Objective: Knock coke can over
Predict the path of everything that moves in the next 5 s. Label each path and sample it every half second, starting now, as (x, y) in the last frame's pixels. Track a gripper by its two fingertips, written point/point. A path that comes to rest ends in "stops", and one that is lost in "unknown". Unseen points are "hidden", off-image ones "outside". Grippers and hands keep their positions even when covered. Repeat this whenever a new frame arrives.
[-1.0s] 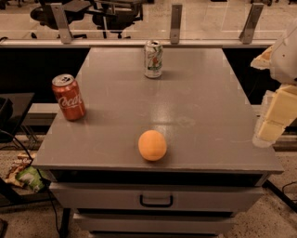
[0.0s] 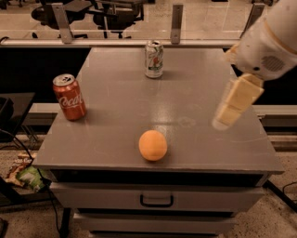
red Coca-Cola can: (69, 98) (69, 98) (69, 98) (69, 98) (69, 98) (69, 98) (69, 98) (70, 97) (73, 96) (96, 88) (111, 87)
robot gripper: (219, 125)/(220, 116) (167, 117)/(171, 109) (122, 113)/(129, 104) (93, 111)/(101, 102) (77, 110)/(84, 100) (67, 111)/(75, 99) (57, 113)/(65, 99) (53, 111)/(61, 98) (62, 101)/(66, 95) (85, 92)/(89, 86) (102, 91)/(104, 85)

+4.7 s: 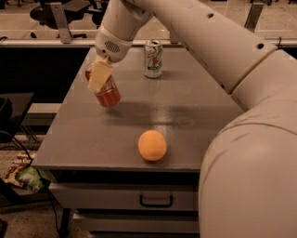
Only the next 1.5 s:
red Coca-Cola can: (103, 85) (115, 87) (127, 90) (135, 91)
robot gripper: (93, 89)/(96, 84) (106, 93)/(108, 86) (119, 96)/(121, 89) (128, 98)/(129, 90)

